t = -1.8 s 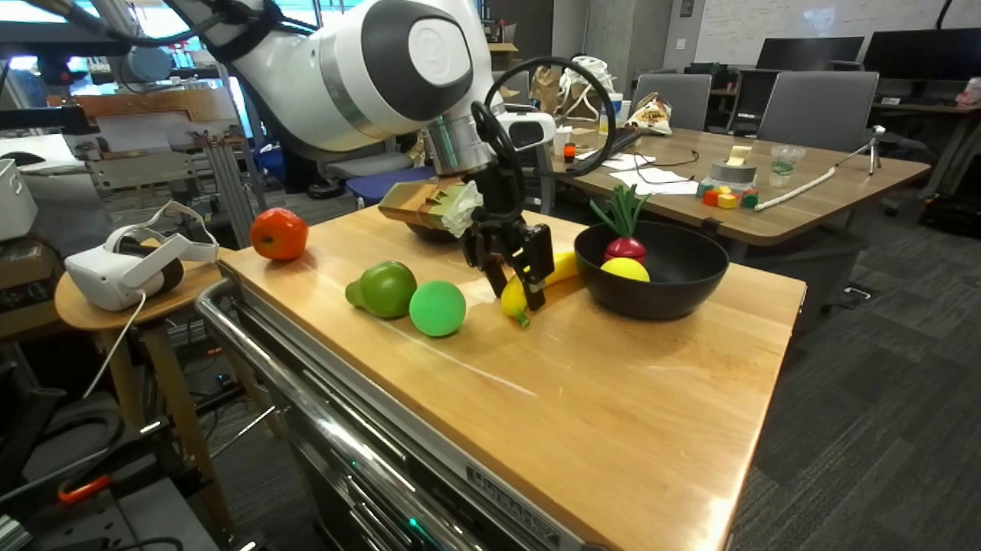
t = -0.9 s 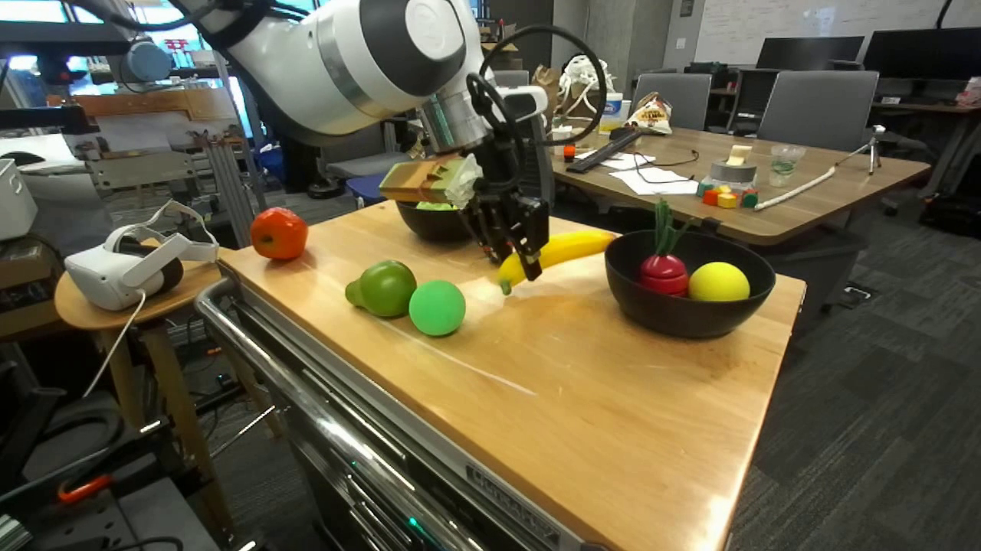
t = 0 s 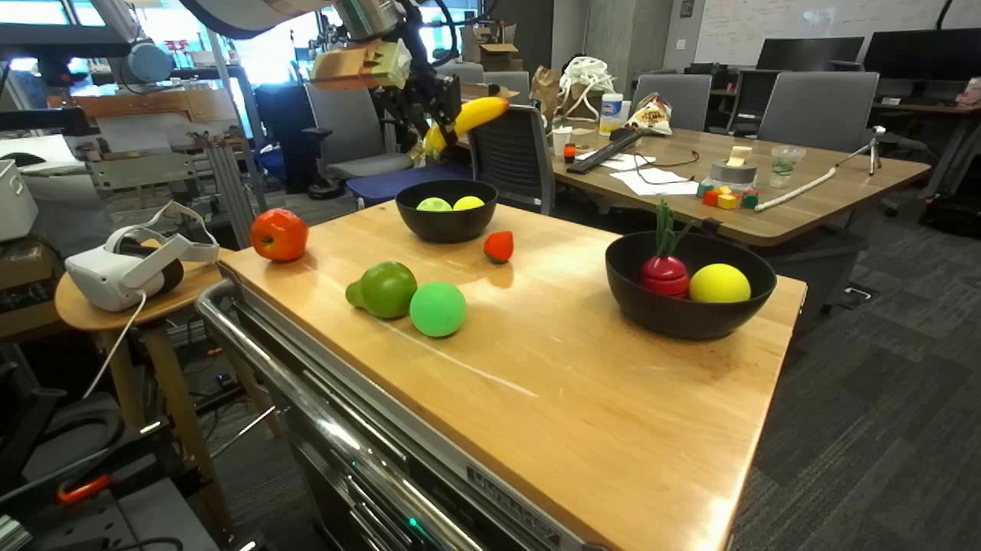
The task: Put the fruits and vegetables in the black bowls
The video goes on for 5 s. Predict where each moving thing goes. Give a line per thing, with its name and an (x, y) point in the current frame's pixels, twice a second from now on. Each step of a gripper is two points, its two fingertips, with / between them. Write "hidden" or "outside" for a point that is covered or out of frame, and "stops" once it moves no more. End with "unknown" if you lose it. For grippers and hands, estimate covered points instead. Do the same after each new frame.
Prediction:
yellow banana: (463, 119) (442, 163) (454, 181) (451, 185) (448, 190) (446, 194) (448, 194) (448, 194) (449, 194) (457, 190) (457, 190)
red strawberry: (498, 246) (498, 246) (498, 246) (498, 246) (498, 246) (498, 246) (499, 247) (497, 235) (464, 170) (412, 163) (409, 193)
gripper: (452, 144)/(433, 145) (430, 184)/(412, 181) (459, 187)/(427, 180) (527, 156)/(483, 144) (547, 217)/(508, 194) (536, 240)/(500, 215) (523, 260)/(490, 235) (515, 267)/(497, 253) (475, 175)/(453, 167) (426, 181)/(404, 172) (438, 186)/(398, 172)

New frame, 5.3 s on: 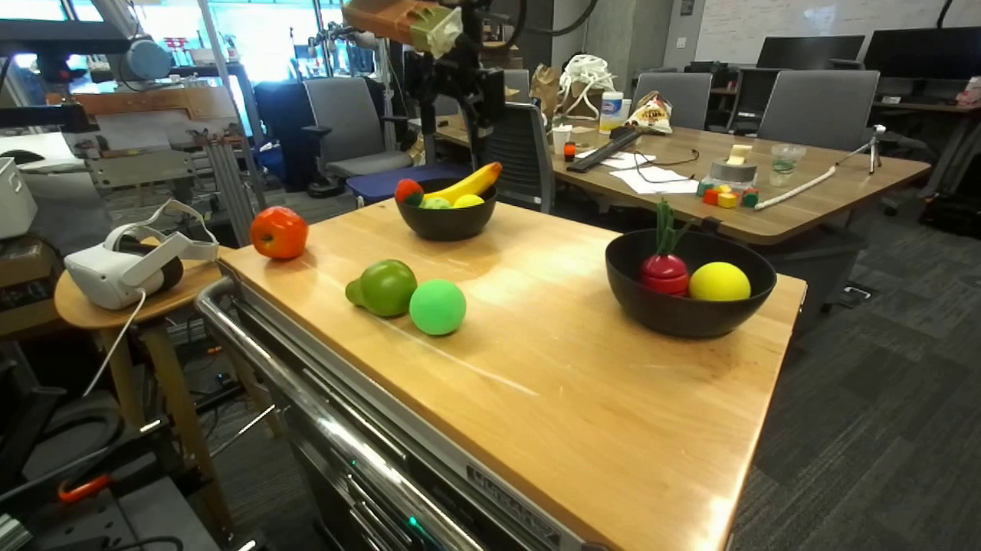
bright green ball: (437, 309) (437, 309) (437, 309) (437, 309) (436, 307) (427, 294) (455, 269) (575, 222) (651, 213) (663, 261) (684, 298)
gripper: (480, 156)/(433, 139) (529, 194)/(479, 166) (476, 274)/(441, 239) (456, 302)/(427, 264) (465, 331)/(445, 287) (446, 330)/(437, 304) (462, 295)/(452, 277) (616, 189)/(589, 185) (714, 222)/(679, 223) (751, 239)/(695, 240) (694, 163)/(631, 169)

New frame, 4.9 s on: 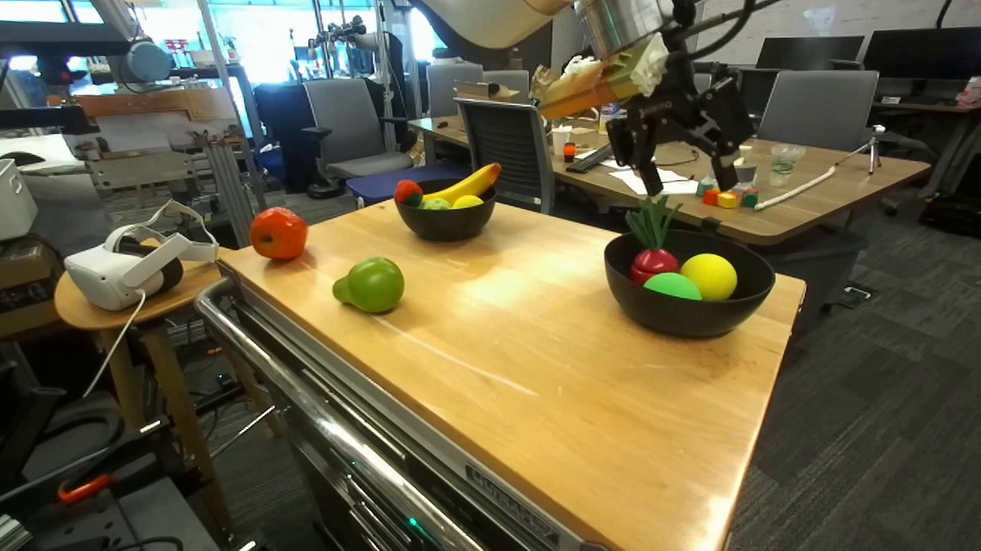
red strawberry: (409, 193) (409, 193) (409, 193) (409, 193) (409, 193) (409, 193) (409, 193) (409, 193) (409, 193) (419, 189) (437, 181)
bright green ball: (671, 295) (696, 301) (684, 300) stops
green pear: (371, 285) (371, 285) (371, 285) (371, 285) (371, 285) (369, 285) (364, 279) (391, 205) (439, 141) (460, 151) (460, 166)
gripper: (729, 189)/(660, 196) (569, 142)/(524, 135) (538, 183)/(499, 172) (429, 283)/(410, 261) (424, 287)/(406, 265) (394, 301)/(378, 280) (376, 314)/(365, 297) (416, 239)/(397, 232) (484, 119)/(454, 125) (488, 175)/(459, 175) (486, 178)/(456, 177)

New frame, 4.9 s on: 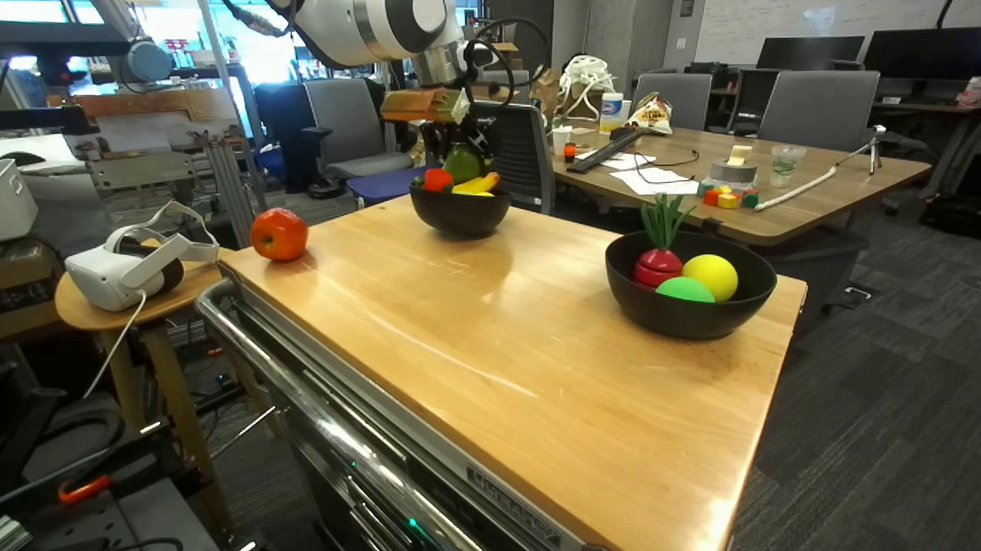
red strawberry: (438, 181) (425, 185) (411, 189) (394, 195) stops
green pear: (461, 165) (455, 170) (448, 175) (426, 185) stops
small black bowl: (460, 207) (455, 211) (450, 215) (435, 217) stops
small yellow lemon: (480, 204) (473, 209) (465, 214) (453, 214) stops
gripper: (486, 179)/(457, 178) (494, 179)/(464, 179) (482, 187)/(451, 188) (460, 192)/(417, 198) (465, 148)/(420, 161) (449, 91)/(403, 92) (388, 160)/(347, 142) (338, 172)/(292, 157) (320, 192)/(266, 184) (313, 225)/(260, 222) (309, 234)/(265, 232)

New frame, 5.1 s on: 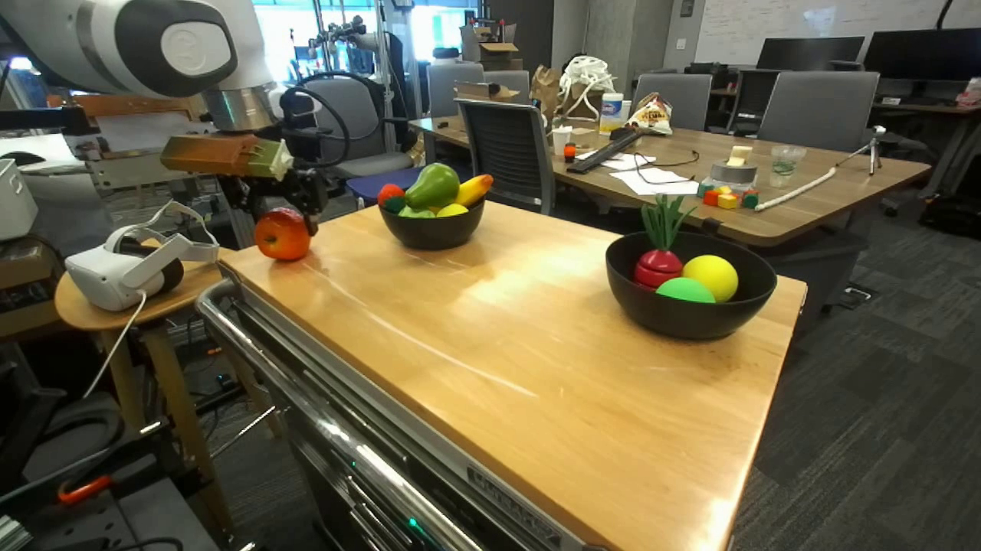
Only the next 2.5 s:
red apple: (282, 234) (384, 198) (564, 135) (609, 189) (642, 235) (642, 249)
gripper: (312, 234)/(268, 232) (409, 192)/(366, 200) (601, 124)/(542, 141) (685, 182)/(622, 188) (679, 239)/(619, 235) (702, 204)/(625, 204)

